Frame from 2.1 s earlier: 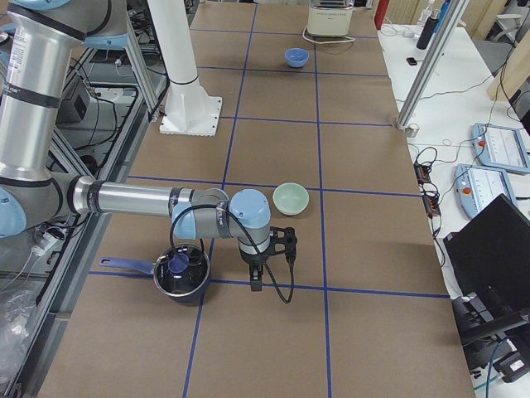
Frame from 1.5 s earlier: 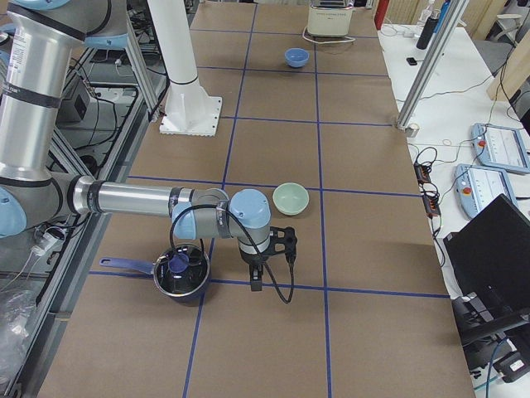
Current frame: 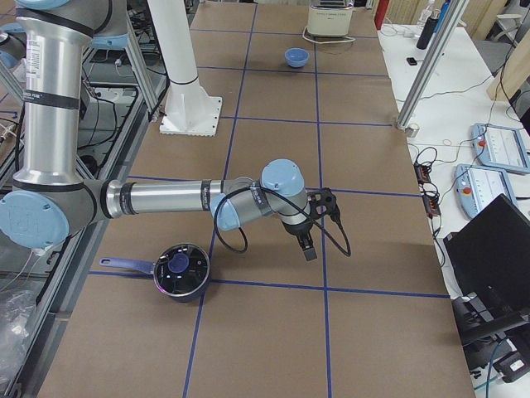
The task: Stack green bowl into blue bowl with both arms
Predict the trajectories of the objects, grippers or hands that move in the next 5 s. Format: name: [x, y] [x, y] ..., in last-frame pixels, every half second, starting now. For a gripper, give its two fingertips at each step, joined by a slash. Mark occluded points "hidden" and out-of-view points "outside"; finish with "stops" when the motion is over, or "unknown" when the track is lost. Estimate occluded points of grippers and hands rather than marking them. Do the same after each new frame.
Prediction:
blue bowl: [296, 57] [296, 57] [297, 57] [298, 58] [300, 58] [298, 70] [293, 93] [286, 113] stops
robot's left gripper: outside [303, 17]/[297, 21] [300, 38]/[296, 44] [303, 50]/[300, 55] [302, 55]/[302, 56] [305, 61]/[305, 61] [295, 88]/[295, 88] [289, 106]/[288, 106] [288, 106]/[288, 109] [295, 78]/[291, 87] [304, 31]/[297, 39]
robot's right gripper: [301, 228]/[311, 255] [302, 207]/[309, 230] [300, 206]/[306, 229] [300, 205]/[306, 228] [301, 205]/[307, 228] [301, 204]/[307, 227] [302, 204]/[307, 227] [301, 204]/[307, 227] [301, 204]/[307, 227] [301, 203]/[307, 225] [300, 199]/[307, 222]

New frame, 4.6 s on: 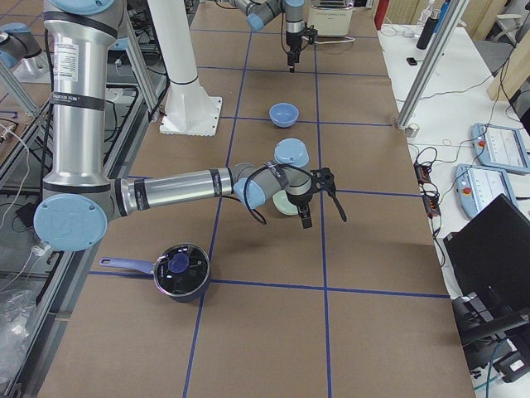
green bowl: [291, 199] [291, 199] [291, 199] [291, 199] [291, 199] [291, 199] [290, 177] [290, 143] [290, 109] [287, 101] [284, 110]
robot's left gripper: [298, 66]/[293, 75] [307, 17]/[299, 24] outside outside stops
robot's right gripper: [301, 203]/[307, 225] [299, 198]/[306, 220] [296, 194]/[302, 215] [293, 199]/[300, 219] [291, 206]/[297, 220] [294, 214]/[295, 216] [301, 196]/[301, 197] [311, 139]/[311, 140] [296, 107]/[296, 108] [281, 112]/[281, 112] [281, 118]/[281, 118]

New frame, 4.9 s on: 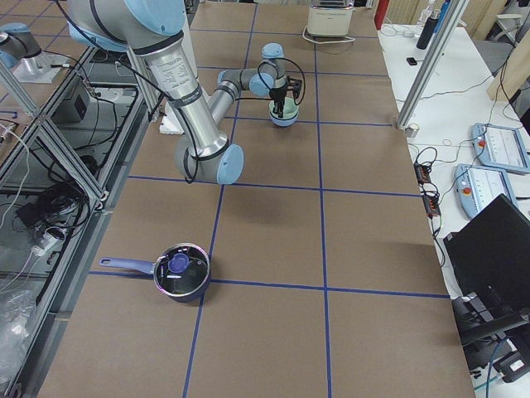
robot's right gripper: [281, 117]/[281, 117] [282, 120]/[281, 120] [282, 120]/[282, 120] [293, 117]/[291, 122] [314, 115]/[312, 130] [330, 136]/[331, 153] [326, 190]/[329, 212] [285, 252]/[288, 281] [263, 273]/[262, 304] stops

